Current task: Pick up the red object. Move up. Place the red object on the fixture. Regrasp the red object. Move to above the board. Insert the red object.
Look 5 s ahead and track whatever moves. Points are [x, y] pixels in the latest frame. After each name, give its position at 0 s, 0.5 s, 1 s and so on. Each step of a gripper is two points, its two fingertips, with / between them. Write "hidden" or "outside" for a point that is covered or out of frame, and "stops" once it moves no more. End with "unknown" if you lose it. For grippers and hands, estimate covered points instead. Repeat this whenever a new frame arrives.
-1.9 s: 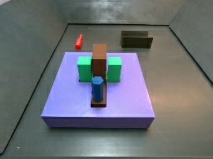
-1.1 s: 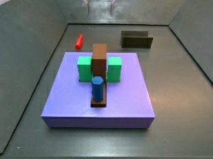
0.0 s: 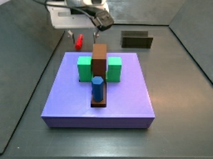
red peg: [79, 41] [79, 41] [79, 41] [79, 42] [78, 42] [77, 41] [78, 39] [77, 33] [77, 30] [83, 27] [87, 26]
gripper: [94, 43]/[74, 44] [91, 46]/[72, 46] [89, 46]/[69, 46] [83, 47]/[75, 47] [82, 47]/[73, 47] [81, 47]/[72, 47] [82, 46]/[73, 46] [81, 35]/[71, 35] [80, 35]/[71, 35] [87, 31]/[78, 31] [92, 30]/[82, 30]

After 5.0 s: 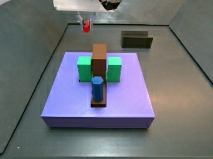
red peg: [87, 26] [98, 24] [107, 22] [117, 22] [124, 23] [130, 29] [134, 33] [135, 34] [136, 34] stops
gripper: [92, 30]/[82, 30] [102, 27]/[92, 27] [113, 23]/[103, 23] [122, 24]/[112, 24] [130, 22]/[120, 23] [136, 29]/[126, 29] [139, 33]/[130, 33] [143, 34]/[133, 34] [151, 32]/[129, 32] [161, 19]/[137, 18] [166, 14]/[142, 13]

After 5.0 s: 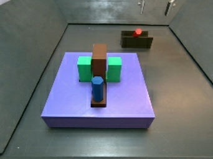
gripper: [166, 14]/[142, 13] [166, 11]/[143, 10] [163, 12]/[141, 11] [153, 20]/[131, 21] [150, 26]/[128, 28] [150, 29]/[129, 32] [149, 34]/[128, 37] [149, 33]/[128, 35] [148, 34]/[127, 36] [142, 33]/[132, 34] [141, 34]/[132, 35]

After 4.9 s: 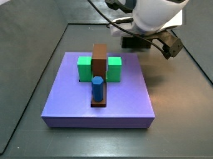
red peg: [137, 34] [138, 31] [138, 28] hidden hidden hidden hidden hidden [102, 13] [102, 24] [102, 35]
gripper: [141, 34]/[132, 35] [141, 34]/[131, 35] [146, 17]/[136, 19] outside outside outside outside outside outside [110, 24]/[95, 24] [109, 33]/[95, 33]

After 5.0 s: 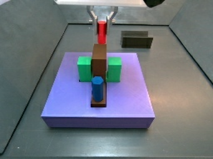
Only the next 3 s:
red peg: [102, 35] [103, 42] [103, 46] [104, 44] [103, 43] [103, 48] [103, 51]
gripper: [109, 33]/[95, 33] [107, 39]/[94, 38] [110, 45]/[96, 45] [110, 44]/[96, 43] [110, 43]/[96, 43] [108, 48]/[95, 48] [108, 50]/[95, 50]

